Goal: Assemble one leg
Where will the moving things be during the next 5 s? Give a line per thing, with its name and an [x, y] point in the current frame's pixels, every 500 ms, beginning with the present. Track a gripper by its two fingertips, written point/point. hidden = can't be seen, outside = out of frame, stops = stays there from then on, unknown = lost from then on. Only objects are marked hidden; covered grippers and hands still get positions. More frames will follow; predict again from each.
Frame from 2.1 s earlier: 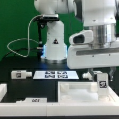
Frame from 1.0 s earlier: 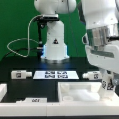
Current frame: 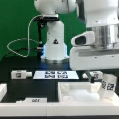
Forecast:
white table leg with tags: [108, 87] [107, 87] [106, 87] [106, 87] [106, 87] [106, 87] [106, 87] [104, 87] [105, 88] [106, 88] [106, 88]
gripper: [95, 83]/[118, 82] [100, 84]/[115, 83] [101, 84]/[111, 84] [105, 84]/[110, 86] [104, 82]/[114, 86] [98, 83]/outside [93, 85]/[116, 83] [99, 85]/[109, 84] [99, 84]/[105, 85] [103, 82]/[107, 85] [99, 83]/outside

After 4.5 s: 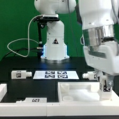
gripper: [103, 82]/[107, 85] [99, 83]/outside [97, 84]/[118, 84] [102, 84]/[111, 85] [107, 84]/[112, 86] [103, 83]/[114, 86] [97, 84]/[118, 86] [98, 85]/[117, 85] [103, 84]/[111, 85] [106, 84]/[110, 86] [100, 83]/[116, 86]

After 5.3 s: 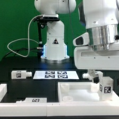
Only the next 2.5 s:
gripper: [98, 83]/[118, 84] [97, 86]/outside [103, 86]/[113, 86] [103, 85]/[111, 87] [107, 85]/[111, 87] [108, 85]/[107, 88]

